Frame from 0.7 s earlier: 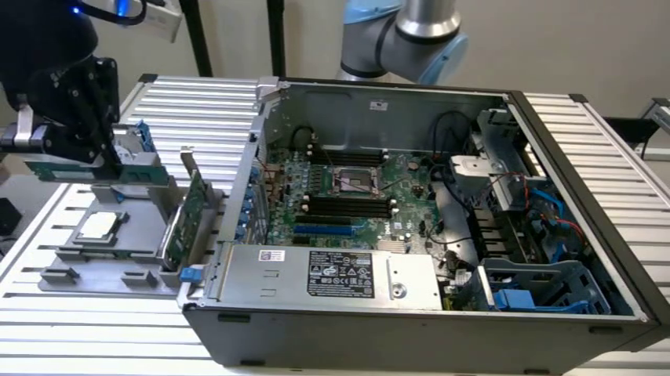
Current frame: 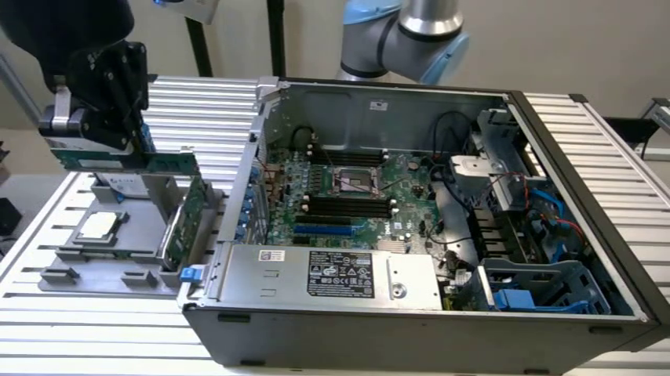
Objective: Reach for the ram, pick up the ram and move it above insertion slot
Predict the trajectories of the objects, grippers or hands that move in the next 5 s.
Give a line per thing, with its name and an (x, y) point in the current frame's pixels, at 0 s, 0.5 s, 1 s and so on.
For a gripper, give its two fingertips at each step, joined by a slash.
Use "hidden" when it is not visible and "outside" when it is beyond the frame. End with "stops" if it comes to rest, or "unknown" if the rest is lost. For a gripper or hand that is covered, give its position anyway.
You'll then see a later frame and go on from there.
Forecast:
green RAM stick: (126, 162) (150, 160) (174, 159) (200, 158) (223, 157) (244, 155) (265, 152) (286, 150) (305, 147) (319, 142) (328, 143)
black robot gripper: (134, 166)/(138, 160) (158, 163)/(162, 158) (181, 162)/(185, 156) (205, 161)/(209, 155) (229, 160)/(232, 154) (251, 158)/(253, 152) (273, 157)/(275, 150) (295, 155)/(297, 149) (315, 151)/(316, 145) (330, 147)/(330, 141) (340, 147)/(340, 141)

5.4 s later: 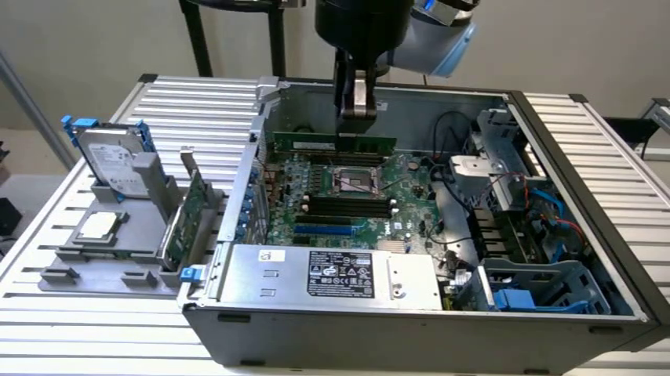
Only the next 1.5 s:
green RAM stick: (335, 144) (342, 147) (350, 149) (357, 151)
black robot gripper: (347, 148)/(347, 142) (353, 151)/(353, 144) (360, 153)/(360, 147) (367, 156)/(367, 149)

